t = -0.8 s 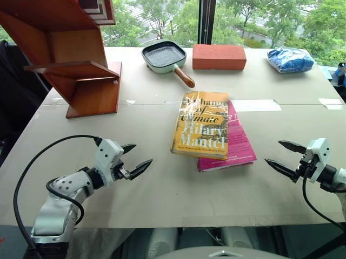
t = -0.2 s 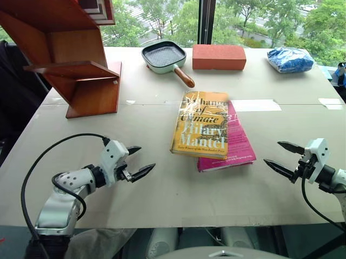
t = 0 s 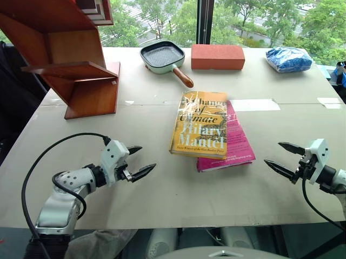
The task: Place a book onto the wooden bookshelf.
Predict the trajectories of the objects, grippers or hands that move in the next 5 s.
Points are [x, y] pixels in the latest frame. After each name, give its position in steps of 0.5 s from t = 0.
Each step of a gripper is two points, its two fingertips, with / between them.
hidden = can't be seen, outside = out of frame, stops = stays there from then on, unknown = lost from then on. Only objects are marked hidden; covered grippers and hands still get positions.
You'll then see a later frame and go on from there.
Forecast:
yellow paperback book: [202, 124] [202, 124] [202, 124] [203, 105] [190, 55] [124, 20] [90, 36] [75, 48] [72, 53] stops
left gripper: [142, 147]/[157, 164] [144, 135]/[156, 147] [173, 137]/[180, 135] [189, 126]/[193, 119] [175, 85]/[177, 76] [122, 34]/[117, 17] [90, 46]/[84, 32] [70, 56]/[67, 40] [51, 63]/[49, 40] [88, 48]/[92, 47] [167, 79]/[173, 81]
right gripper: [278, 143]/[264, 160] [274, 133]/[261, 152] [276, 129]/[264, 154] [278, 119]/[266, 148] [275, 97]/[263, 124] [259, 71]/[246, 95] [253, 65]/[240, 89] [252, 65]/[238, 89] [252, 65]/[239, 90] [252, 66]/[238, 90] [257, 63]/[241, 89]

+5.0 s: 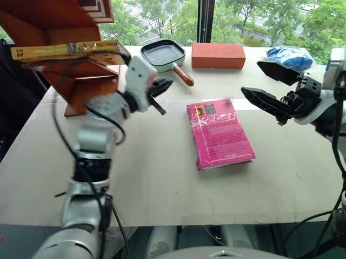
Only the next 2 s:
yellow paperback book: [72, 53] [72, 53] [68, 54] [65, 55] [63, 55]
left gripper: [167, 79]/[173, 81] [143, 39]/[148, 38] [151, 68]/[159, 71] [159, 97]/[171, 104] [159, 130]/[176, 142]
right gripper: [257, 63]/[241, 89] [256, 63]/[241, 89] [261, 83]/[245, 105] [265, 103]/[249, 121] [272, 124]/[256, 140]

